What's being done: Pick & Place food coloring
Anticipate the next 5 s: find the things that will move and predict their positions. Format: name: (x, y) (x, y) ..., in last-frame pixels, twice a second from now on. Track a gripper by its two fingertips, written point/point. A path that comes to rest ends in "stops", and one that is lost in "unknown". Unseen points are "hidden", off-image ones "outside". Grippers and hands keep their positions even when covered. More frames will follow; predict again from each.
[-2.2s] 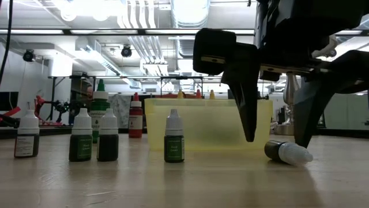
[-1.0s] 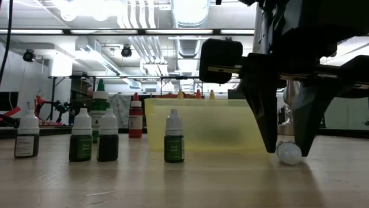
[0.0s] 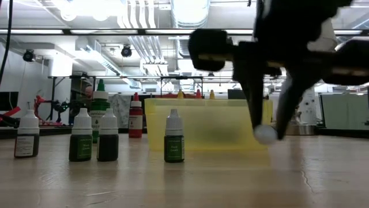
small dark dropper bottle with white cap: (265, 134) (214, 38) hidden hidden hidden hidden hidden hidden hidden hidden hidden
robot's right gripper: (276, 138)/(263, 136) (231, 52)/(220, 52) outside outside outside outside outside outside outside outside outside

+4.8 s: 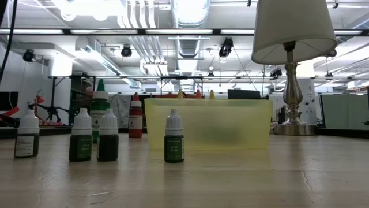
small dark dropper bottle with white cap: hidden hidden hidden hidden hidden hidden hidden hidden hidden (198, 21) (200, 54)
robot's left gripper: outside outside outside outside outside outside outside outside outside (200, 3)/(200, 0) (200, 52)/(201, 49)

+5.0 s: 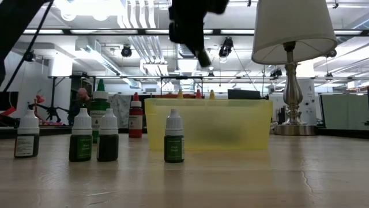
small dark dropper bottle with white cap: (200, 54) (196, 96) hidden hidden hidden hidden hidden hidden hidden hidden hidden
robot's left gripper: (200, 52)/(201, 49) (197, 95)/(197, 94) (194, 112)/(194, 111) (194, 112)/(195, 111) (192, 114)/(193, 113) (181, 113)/(182, 113) (184, 117)/(185, 116) (193, 116)/(195, 115) (202, 116)/(205, 115) (197, 124)/(201, 123) (202, 126)/(205, 125)

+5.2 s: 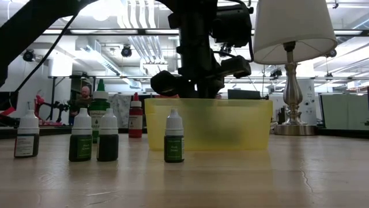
robot's left gripper: (201, 126)/(205, 125) (203, 129)/(206, 128) (201, 129)/(209, 127) (202, 128)/(210, 126) (207, 120)/(215, 117) (195, 118)/(203, 116) (192, 80)/(198, 77) (184, 45)/(188, 40) (151, 13)/(151, 5) outside (82, 7)/outside

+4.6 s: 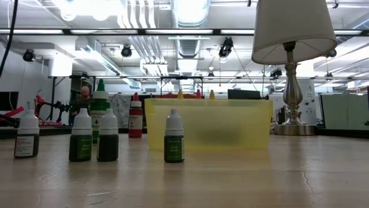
large green food coloring bottle: (100, 113) (100, 113) (100, 113) (100, 113) (100, 113) (100, 113) (100, 113) (100, 113) (100, 113) (101, 111) (113, 101)
robot's left gripper: outside (78, 18)/(74, 10) (63, 25)/(54, 11) (67, 34)/(54, 12) (106, 56)/(103, 45) (114, 60)/(116, 52) (99, 84)/(98, 78) (105, 91)/(104, 86) (105, 104)/(103, 101) (103, 105)/(102, 103) (107, 99)/(107, 97)

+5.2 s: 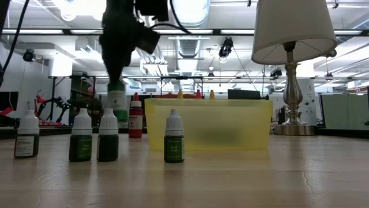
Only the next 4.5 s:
large green food coloring bottle: (117, 97) (138, 75) (157, 84) (162, 96) (164, 107) hidden hidden hidden hidden (165, 114)
robot's left gripper: (117, 87)/(117, 85) (137, 67)/(138, 64) (155, 74)/(157, 72) (164, 84)/(165, 83) (163, 91)/(164, 90) (165, 100)/(166, 100) (166, 107)/(167, 107) (166, 107)/(167, 107) (165, 96)/(166, 95) (168, 77)/(170, 75)

